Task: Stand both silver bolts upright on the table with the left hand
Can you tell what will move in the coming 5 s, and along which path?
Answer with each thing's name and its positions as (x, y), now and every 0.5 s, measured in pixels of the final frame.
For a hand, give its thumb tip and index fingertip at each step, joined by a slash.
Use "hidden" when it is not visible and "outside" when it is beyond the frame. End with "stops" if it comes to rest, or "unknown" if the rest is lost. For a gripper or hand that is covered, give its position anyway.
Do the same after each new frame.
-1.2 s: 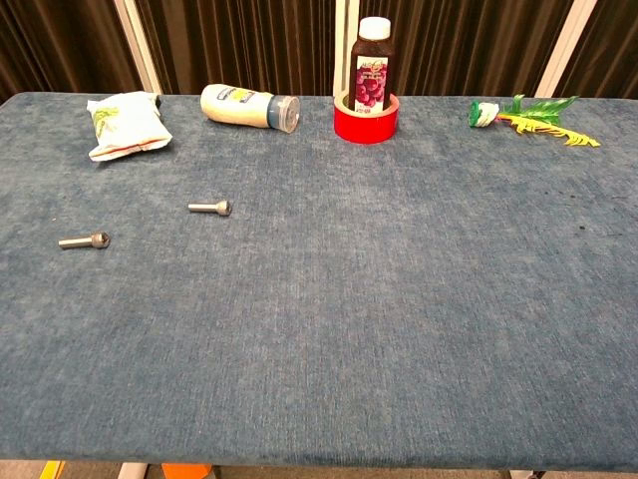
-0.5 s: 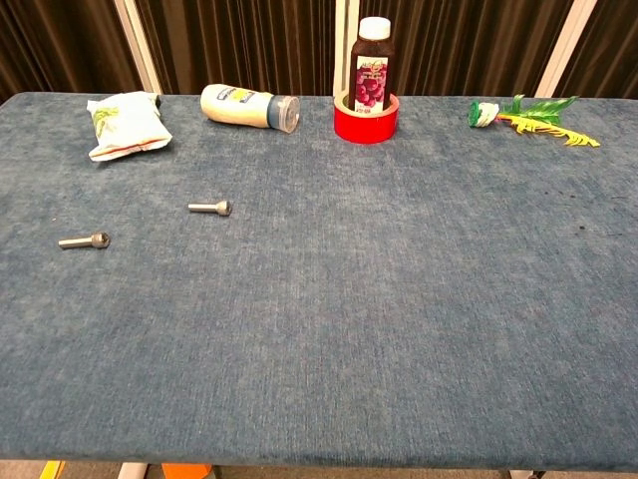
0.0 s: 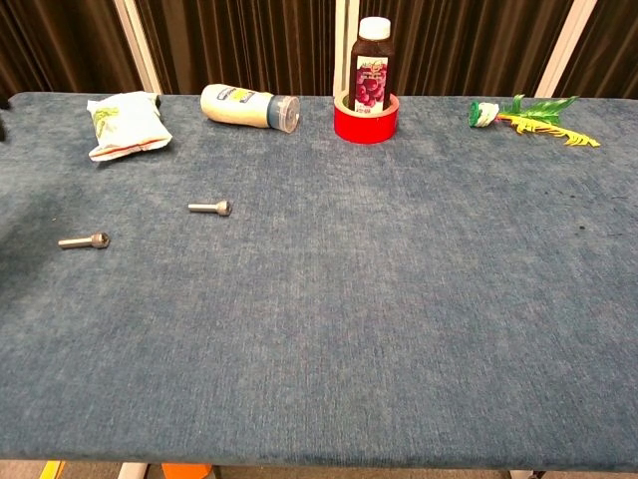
silver bolt: (86, 242) (86, 242) (86, 242) (80, 237) (69, 228) (55, 221) (62, 224) stops
white robot hand with black fingers: (0, 185)/(3, 139) (44, 231)/(59, 201) (72, 253)/(77, 234) (66, 244)/(67, 230) (54, 230)/(53, 219) (40, 219)/(42, 207) (46, 220)/(55, 210) (58, 209)/(83, 187) (144, 195)/(162, 158) (179, 201)/(189, 175) (195, 210)/(198, 199)

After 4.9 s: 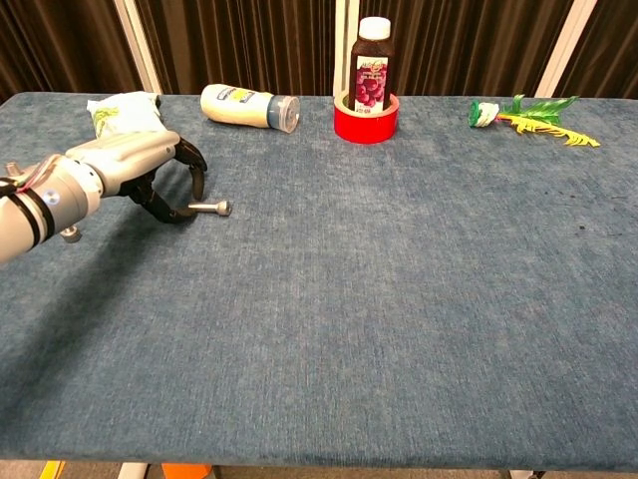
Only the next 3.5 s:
silver bolt: (211, 208) (211, 206) (186, 196) (170, 189) (171, 200) stops
white robot hand with black fingers: (194, 211)/(198, 199) (196, 208)/(196, 201) (169, 189)/(172, 181) (155, 180)/(161, 171) (158, 193)/(166, 184) (169, 195)/(180, 182) (175, 190)/(192, 173) outside

